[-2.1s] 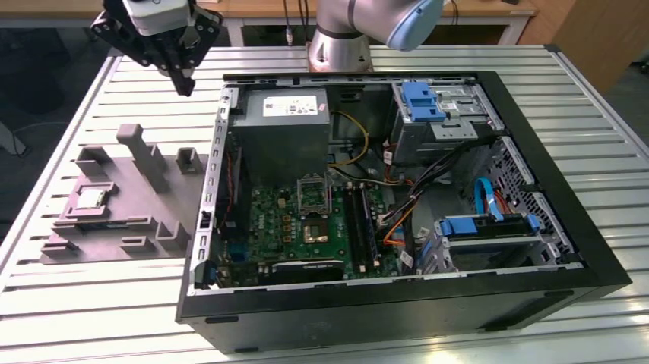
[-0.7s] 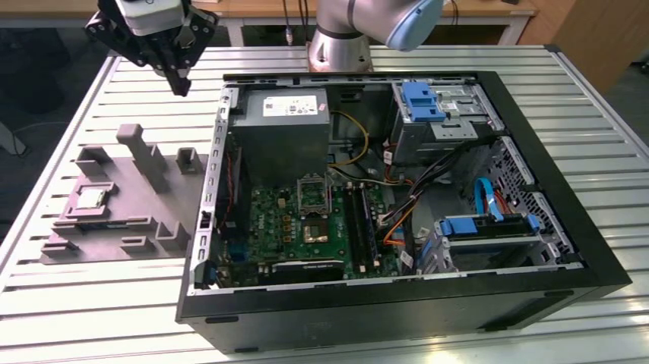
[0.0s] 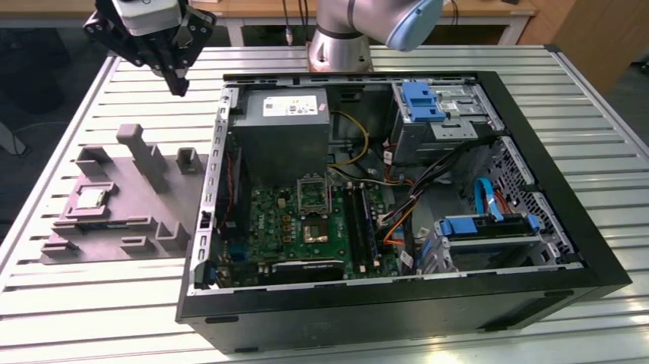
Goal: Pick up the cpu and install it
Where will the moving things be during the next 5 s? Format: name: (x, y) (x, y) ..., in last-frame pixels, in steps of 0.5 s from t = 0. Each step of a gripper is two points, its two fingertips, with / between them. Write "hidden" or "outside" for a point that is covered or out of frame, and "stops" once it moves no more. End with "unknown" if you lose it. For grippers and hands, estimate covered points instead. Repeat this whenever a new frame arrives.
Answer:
gripper: (182, 97)/(181, 97) (180, 97)/(180, 97) (178, 97)/(178, 97) (177, 97)/(176, 97) (175, 97)/(175, 97) (174, 97)/(173, 97) (172, 97)/(172, 97) (172, 97)/(171, 97) stops

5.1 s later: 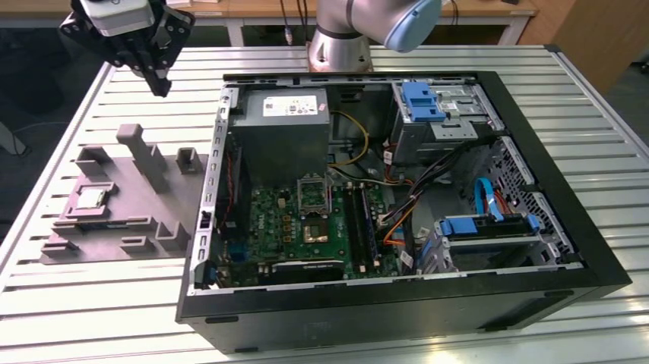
gripper: (166, 98)/(165, 98) (163, 98)/(162, 98) (162, 98)/(162, 98) (159, 98)/(158, 98) (155, 98)/(155, 98) (154, 98)/(153, 98) (150, 99)/(150, 99) stops

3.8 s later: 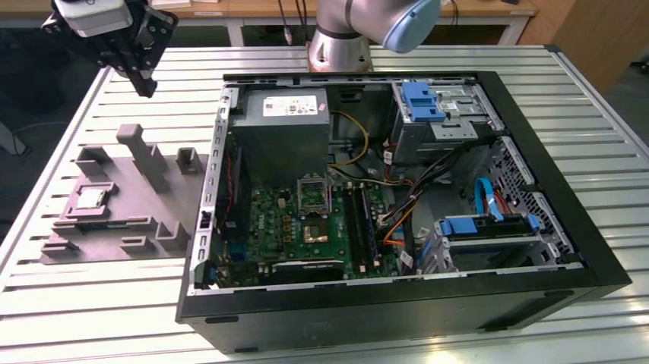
gripper: (149, 99)/(148, 99) (148, 99)/(148, 99) (147, 99)/(146, 99) (146, 99)/(145, 99) (145, 99)/(144, 99) (144, 99)/(143, 99) (143, 99)/(142, 99) (137, 99)/(136, 99) stops

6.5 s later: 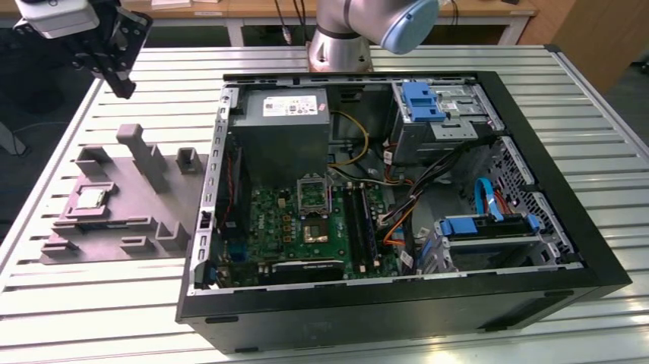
gripper: (127, 100)/(127, 101) (126, 101)/(126, 101) (125, 101)/(124, 101) (124, 101)/(123, 101) (123, 101)/(122, 101) (120, 101)/(120, 101) (119, 101)/(119, 101) (118, 101)/(118, 101) stops

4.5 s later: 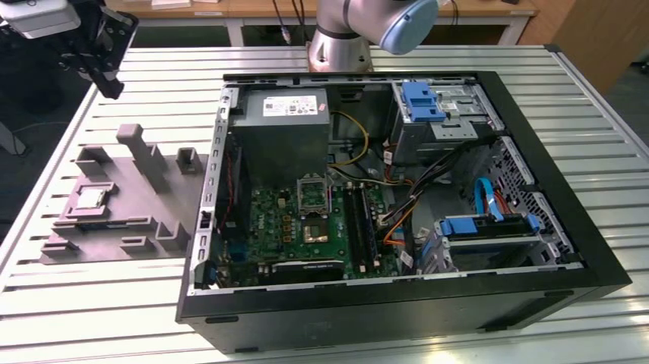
gripper: (115, 101)/(115, 101) (114, 101)/(113, 101) (113, 101)/(112, 101) (111, 101)/(111, 101) (111, 101)/(110, 101) (109, 101)/(109, 102) (108, 102)/(108, 102) (107, 102)/(107, 102) (101, 102)/(101, 102) stops

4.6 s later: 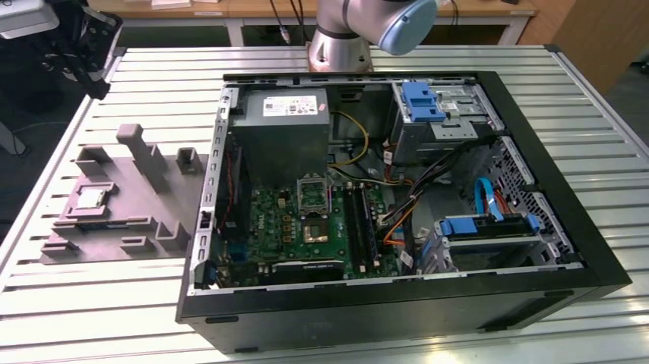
gripper: (101, 102)/(101, 102) (99, 102)/(99, 102) (96, 103)/(95, 103) (91, 103)/(90, 103) (85, 104)/(85, 104) (81, 104)/(80, 104) (76, 104)/(76, 104) (72, 105)/(72, 105) (67, 105)/(66, 105) (56, 106)/(56, 106) (46, 107)/(45, 107)

